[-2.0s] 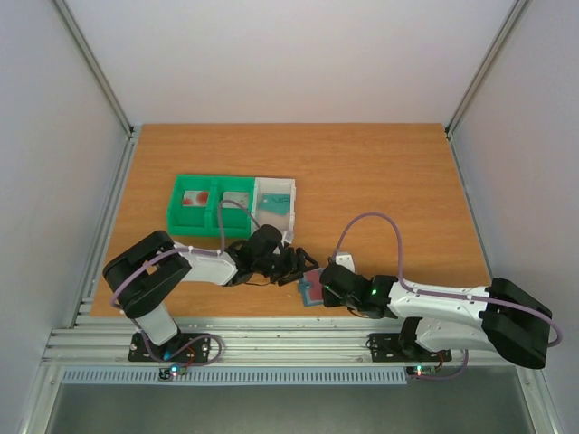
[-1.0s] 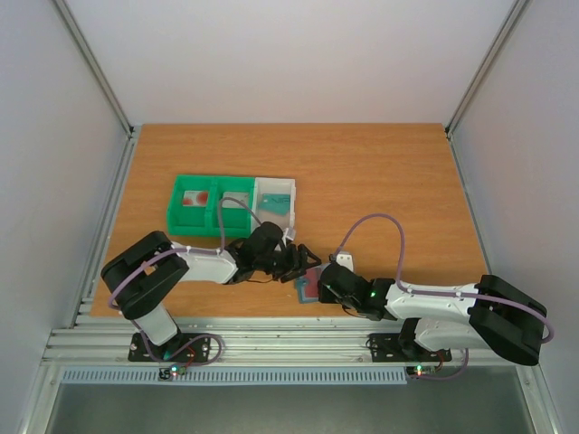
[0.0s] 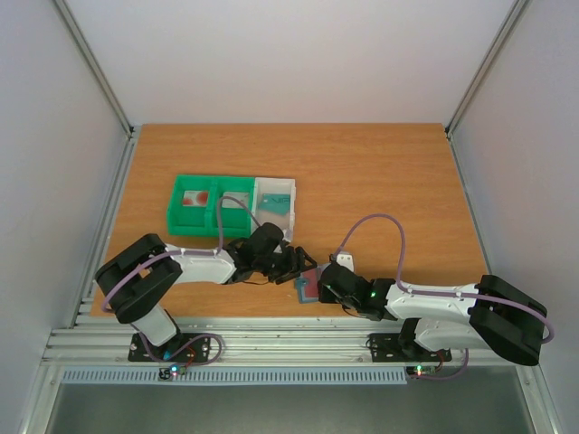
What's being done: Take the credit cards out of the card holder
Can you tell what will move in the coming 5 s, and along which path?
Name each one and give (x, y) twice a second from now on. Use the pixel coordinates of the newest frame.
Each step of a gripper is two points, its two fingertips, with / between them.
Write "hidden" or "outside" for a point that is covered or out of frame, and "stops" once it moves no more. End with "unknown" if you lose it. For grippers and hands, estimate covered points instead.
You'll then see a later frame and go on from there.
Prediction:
robot's left gripper: (303, 274)/(318, 266) (305, 274)/(320, 266) (309, 272)/(323, 264) (317, 278)/(330, 269) (306, 272)/(320, 265) (303, 271)/(319, 265) (308, 266)/(323, 260) (307, 267)/(322, 262) stops

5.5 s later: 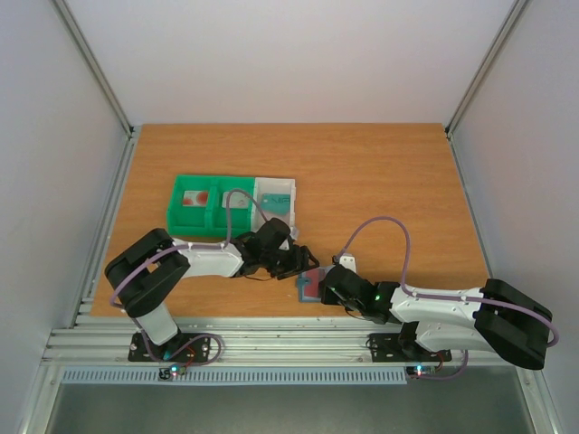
blue card holder: (317, 286) (317, 286) (317, 286) (317, 286) (319, 287) (323, 290) (328, 292) (331, 292) stops
white card with red circles: (314, 283) (314, 283) (314, 283) (314, 283) (316, 284) (320, 287) (326, 288) (332, 289) (337, 289) stops
robot's left gripper: (304, 271)/(320, 266) (305, 272)/(321, 267) (306, 273)/(322, 268) (308, 272)/(321, 268) (312, 275)/(324, 270) (316, 278)/(327, 273) (321, 278)/(332, 273) (326, 278)/(336, 273) (330, 277)/(336, 274) stops
robot's right gripper: (319, 288)/(324, 287) (319, 288)/(324, 287) (319, 288)/(324, 287) (319, 288)/(324, 287) (319, 288)/(325, 286) (322, 289)/(330, 286) (326, 289)/(336, 285) (332, 285)/(341, 281) (331, 288)/(340, 284) stops

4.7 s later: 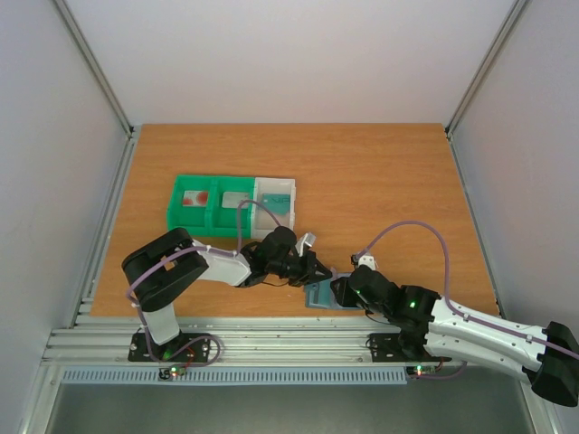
blue card holder: (332, 292) (333, 292) (334, 293) (333, 292) (328, 290) (319, 288) stops
white card with red circles: (338, 287) (337, 287) (337, 287) (332, 285) (328, 285) (324, 285) (319, 283) (318, 283) (314, 284) (310, 285) (309, 285)
robot's left gripper: (333, 277)/(333, 277) (333, 277)/(333, 277) (333, 276)/(333, 276) (329, 275)/(329, 275) (323, 274)/(323, 274) (320, 273)/(320, 273) (318, 273)/(318, 273) (318, 272)/(319, 272) (320, 271)/(320, 271) (320, 271)/(322, 270) (301, 268)/(312, 264)
robot's right gripper: (331, 288)/(340, 285) (331, 290)/(340, 287) (329, 292)/(340, 288) (345, 285)/(355, 282) (334, 291)/(341, 289) (321, 287)/(328, 284) (322, 289)/(333, 283) (316, 295)/(328, 288) (318, 292)/(331, 286) (319, 291)/(331, 286) (317, 292)/(323, 290)

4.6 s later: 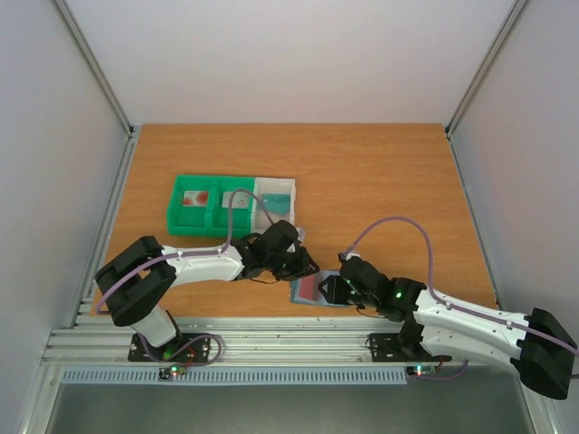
white card with red circles: (309, 286) (309, 285) (309, 285) (309, 285) (311, 285) (313, 286) (317, 286) (329, 290) (330, 290) (327, 288) (325, 286)
robot's left gripper: (316, 272)/(321, 270) (301, 267)/(313, 263) (304, 268)/(316, 265) (303, 269)/(316, 266) (304, 269)/(316, 266) (311, 272)/(323, 269) (317, 277)/(329, 274) (332, 279)/(343, 276) (316, 280)/(325, 277) (312, 280)/(319, 278) (316, 281)/(320, 280)
robot's right gripper: (319, 291)/(329, 287) (317, 293)/(322, 291) (316, 292)/(321, 290) (316, 292)/(322, 290) (317, 292)/(322, 290) (317, 292)/(322, 290) (324, 289)/(331, 286) (342, 283)/(351, 279) (338, 288)/(344, 286) (339, 291)/(341, 291) (336, 289)/(339, 288)

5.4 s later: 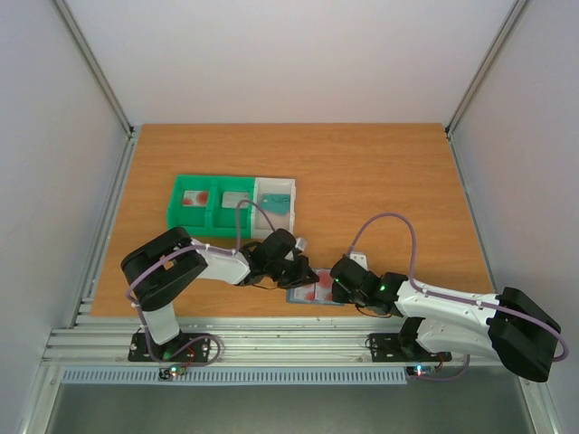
white card with red circles: (325, 286) (312, 281) (303, 286) (302, 305) (303, 319) (303, 312) (295, 265) (293, 237) (291, 230) (273, 219) (237, 205)
robot's left gripper: (320, 281)/(320, 281) (314, 274)/(314, 274) (299, 277)/(299, 277) (296, 295)/(296, 295) (300, 309)/(300, 309) (292, 291)/(298, 298) (250, 250)/(270, 248) (266, 240)/(276, 237) (277, 232)/(277, 232) (259, 222)/(259, 222) (222, 204)/(222, 204)
robot's right gripper: (336, 289)/(339, 288) (339, 288)/(344, 286) (330, 270)/(336, 263) (314, 295)/(319, 282) (301, 304)/(302, 301) (303, 298)/(303, 298) (303, 247)/(303, 247) (308, 223)/(308, 223) (310, 219)/(311, 219) (304, 245)/(326, 234) (320, 262)/(344, 246)

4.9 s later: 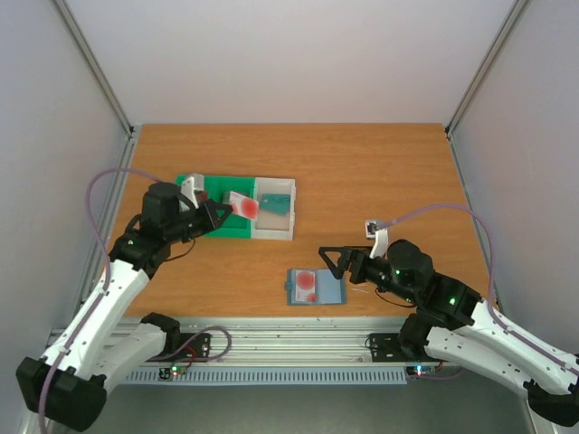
white card with red circles: (243, 206) (193, 195) (194, 194) (196, 193) (196, 197) (195, 198) (195, 198) hidden (195, 198) stops
robot's left gripper: (232, 208)/(232, 208) (185, 194)/(185, 194) (184, 187)/(184, 187) (190, 191)/(191, 191) (185, 188)/(194, 182) (173, 183)/(193, 166) (188, 200)/(206, 184) (226, 217)/(232, 214) (253, 238)/(253, 238) (294, 264)/(294, 264) (294, 276)/(294, 276)
robot's right gripper: (318, 260)/(342, 245) (323, 266)/(347, 249) (320, 266)/(345, 249) (320, 263)/(346, 246) (321, 263)/(348, 247) (325, 266)/(355, 253) (313, 279)/(334, 268) (307, 282)/(315, 277) (306, 286)/(312, 283) stops

